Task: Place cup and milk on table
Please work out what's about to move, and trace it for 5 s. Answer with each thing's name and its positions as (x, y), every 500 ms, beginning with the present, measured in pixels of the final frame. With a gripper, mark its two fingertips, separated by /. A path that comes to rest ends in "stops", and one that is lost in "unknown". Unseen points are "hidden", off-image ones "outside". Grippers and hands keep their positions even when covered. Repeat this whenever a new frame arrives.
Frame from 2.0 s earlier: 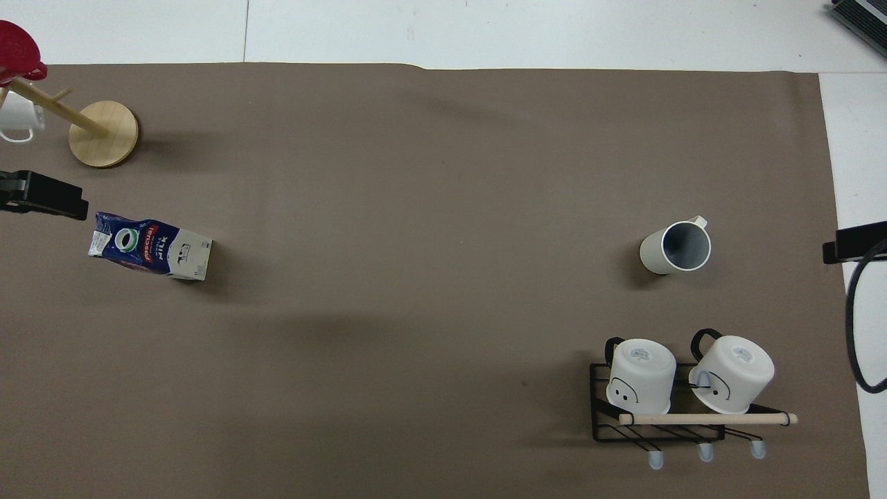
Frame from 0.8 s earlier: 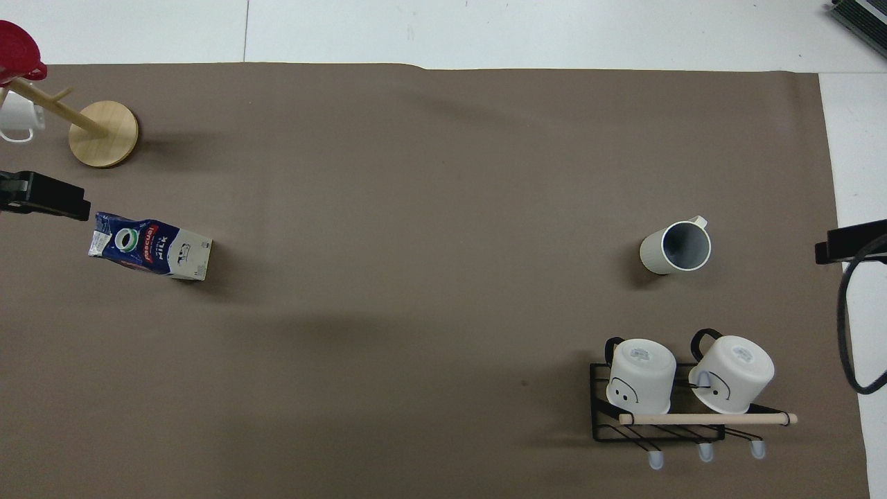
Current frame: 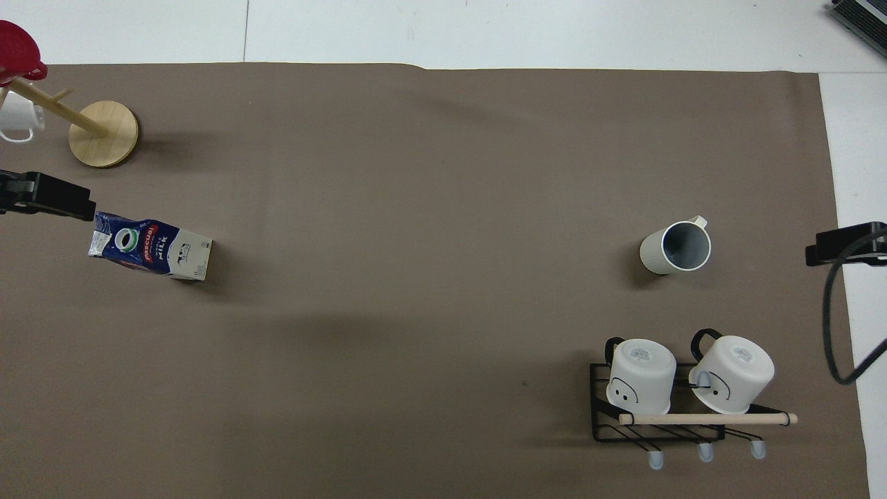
white cup with grey interior: (676, 247) (676, 247) (676, 247) (676, 247) (676, 247) (676, 247) (676, 243) (666, 234) (625, 234) hidden hidden
robot's right gripper: outside/(812, 254) (808, 249)/(742, 247) (756, 244)/(699, 245) (740, 240)/(686, 242) (699, 233)/(647, 238) (687, 243)/(637, 248) (661, 246)/(650, 247) (656, 230)/(653, 230) (599, 230)/(597, 229) (525, 241)/(523, 240) (456, 256)/(454, 255)

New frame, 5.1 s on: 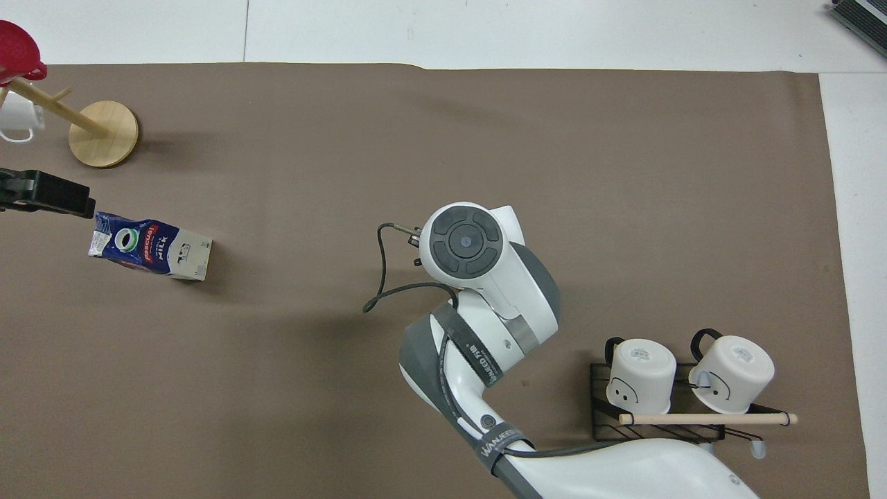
blue and white milk carton: (152, 248) (152, 248) (152, 248) (152, 248) (152, 248) (152, 248) (152, 248) (152, 248) (153, 242) (207, 240) (305, 253)
robot's left gripper: (83, 207)/outside (78, 206)/outside (78, 206)/outside (85, 198)/(2, 192) (118, 200)/(45, 193) (131, 221)/(67, 211) (149, 231)/(88, 222) (153, 236)/(97, 228) (144, 232)/(111, 228) (201, 223)/(168, 220) (307, 245)/(275, 244)
robot's right gripper: (450, 256)/(448, 255) (441, 258)/(439, 257) (453, 259)/(427, 247) (517, 247)/(462, 225) (632, 225)/(567, 213) (765, 227)/(692, 220) (838, 242)/(761, 232) outside/(835, 251) outside/(808, 256) stops

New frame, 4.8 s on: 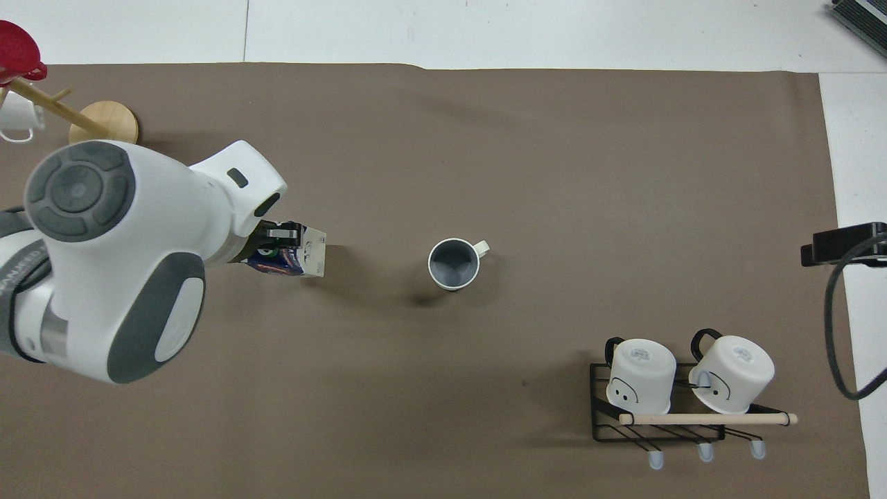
blue and white milk carton: (283, 249) (350, 259) (372, 262) stops
robot's left gripper: (284, 238)/(252, 237) (351, 251)/(320, 253) (379, 253)/(348, 255) (392, 255)/(342, 259) (393, 249)/(334, 254) (315, 242)/(248, 243) (186, 237)/(112, 228) (90, 223)/(4, 211) (74, 221)/outside (74, 223)/outside (75, 225)/outside

